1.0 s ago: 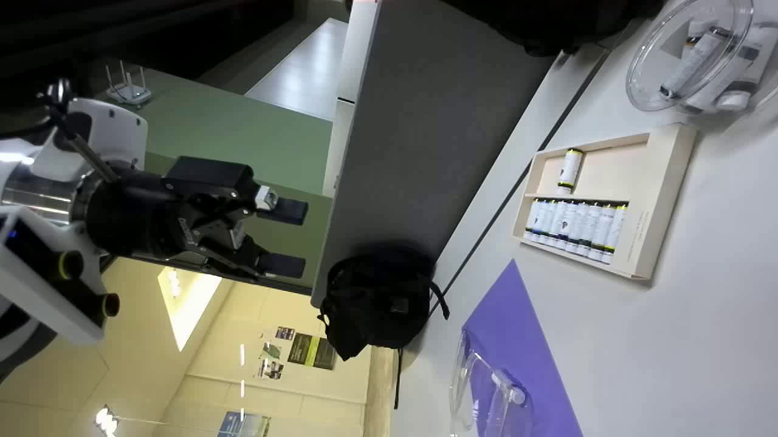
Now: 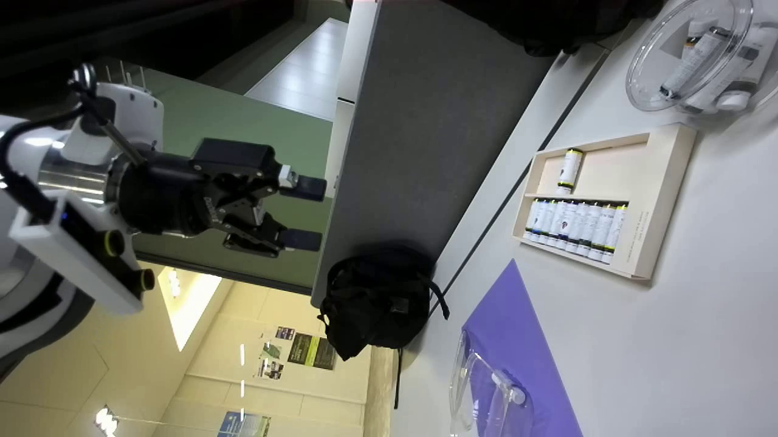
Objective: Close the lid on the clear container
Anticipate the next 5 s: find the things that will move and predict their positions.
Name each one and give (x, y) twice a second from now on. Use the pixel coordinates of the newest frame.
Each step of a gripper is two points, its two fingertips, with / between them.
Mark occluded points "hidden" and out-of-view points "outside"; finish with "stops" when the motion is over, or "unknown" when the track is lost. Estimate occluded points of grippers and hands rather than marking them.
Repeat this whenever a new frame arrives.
clear plastic container lid: (459, 374) (459, 374) (459, 374) (459, 374) (459, 374) (459, 374) (459, 374) (459, 374) (459, 374) (448, 375) (432, 377)
gripper: (324, 190)/(320, 240) (397, 183)/(376, 224) (417, 209)/(392, 245) (440, 266)/(410, 293) (446, 269)/(415, 296) (468, 275)/(438, 302) (476, 305)/(444, 326) (483, 327)/(449, 344) (476, 338)/(441, 351) (454, 336)/(419, 344) (426, 334)/(390, 330)

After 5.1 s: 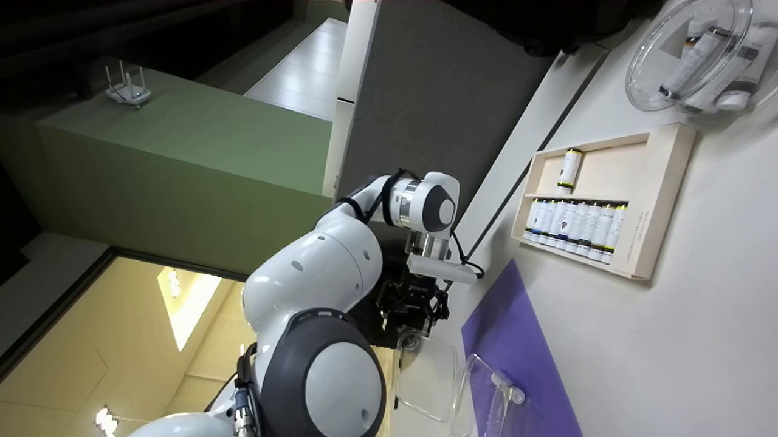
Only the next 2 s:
gripper: (424, 336)/(388, 331) (430, 358)/(392, 349) (441, 366)/(400, 361) (423, 359)/(383, 361) (407, 373)/(363, 376)

